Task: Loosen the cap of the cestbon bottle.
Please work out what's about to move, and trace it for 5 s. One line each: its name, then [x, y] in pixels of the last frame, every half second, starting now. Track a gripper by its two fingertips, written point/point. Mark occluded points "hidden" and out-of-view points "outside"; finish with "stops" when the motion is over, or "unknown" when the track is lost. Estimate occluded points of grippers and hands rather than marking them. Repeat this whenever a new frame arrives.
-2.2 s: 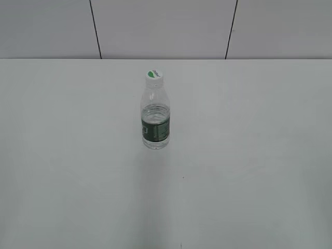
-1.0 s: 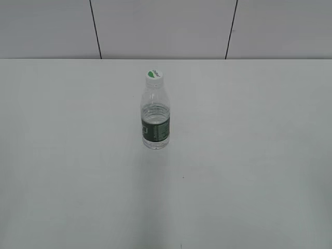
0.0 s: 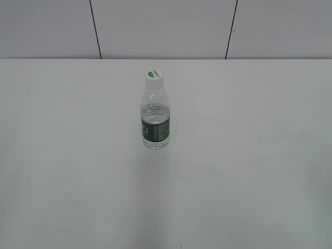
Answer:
robot's left gripper: outside outside outside outside outside outside/[23, 75] [73, 88]/[88, 98] [99, 93]/[104, 104] [124, 107]/[126, 121] [138, 109]/[141, 125] [147, 110]/[153, 125]

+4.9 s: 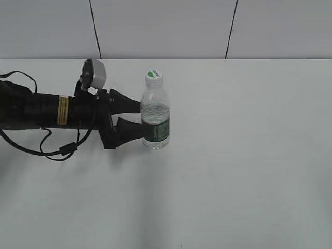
clear water bottle with green label: [155, 115] [155, 115] [155, 115] [156, 115] [162, 118] [175, 130] [178, 132] stops
white bottle cap with green logo: [154, 77] [154, 77] [154, 77] [155, 76] [160, 78] [177, 91] [180, 93] stops
robot's left gripper: [146, 112]/[152, 128] [161, 114]/[166, 130] [165, 117]/[170, 130] [166, 117]/[170, 128] [171, 123]/[174, 135] [185, 135]/[188, 148] [188, 135]/[191, 149] stops
robot's right gripper: outside outside outside outside outside outside [267, 69]/[293, 60] [199, 60]/[219, 50] [177, 84]/[197, 73] [175, 96]/[194, 85] [175, 98]/[193, 88]

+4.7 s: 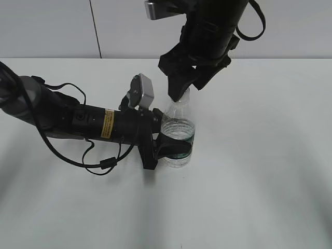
clear water bottle with green label: [178, 131] [178, 131] [178, 130] [178, 130] [178, 129] [177, 128] [177, 128] [177, 128] [177, 127] [177, 124] [177, 123]
white bottle cap with green logo: [180, 92] [180, 92] [180, 92] [180, 87] [179, 75] [179, 63] [216, 66] [275, 93] [290, 127] [279, 142] [274, 150]
robot's right gripper: [175, 98]/[194, 87] [176, 97]/[189, 90] [181, 99]/[184, 88] [188, 96]/[177, 84] [184, 73]/[174, 59] [174, 67]/[184, 59] [194, 59]/[207, 52] [287, 100]/[303, 97] [279, 137]/[294, 136] [269, 154]/[282, 153] [263, 153]/[287, 151]

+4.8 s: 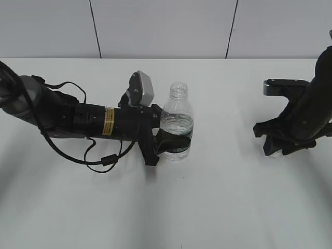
robot's left gripper: [186, 128]/[190, 141] [186, 129]/[190, 143] [168, 129]/[171, 149] [133, 103]/[140, 119] [60, 50]/[82, 61] [2, 81]/[30, 90] outside/[9, 81] outside outside outside outside
robot's right gripper: [268, 154]/[282, 152] [261, 153]/[287, 150] [261, 151]/[287, 148] [259, 134]/[286, 132] [266, 102]/[295, 100] [291, 89]/[322, 84] [320, 60]/outside outside outside outside outside

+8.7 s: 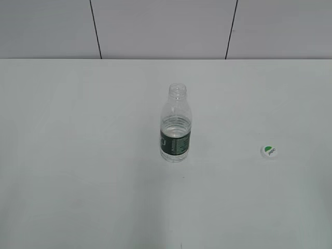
white bottle cap with green logo: [269, 151] [263, 147] [257, 143] [251, 139] [245, 135] [239, 130] [233, 126] [227, 122] [220, 118] [214, 114] [208, 109]

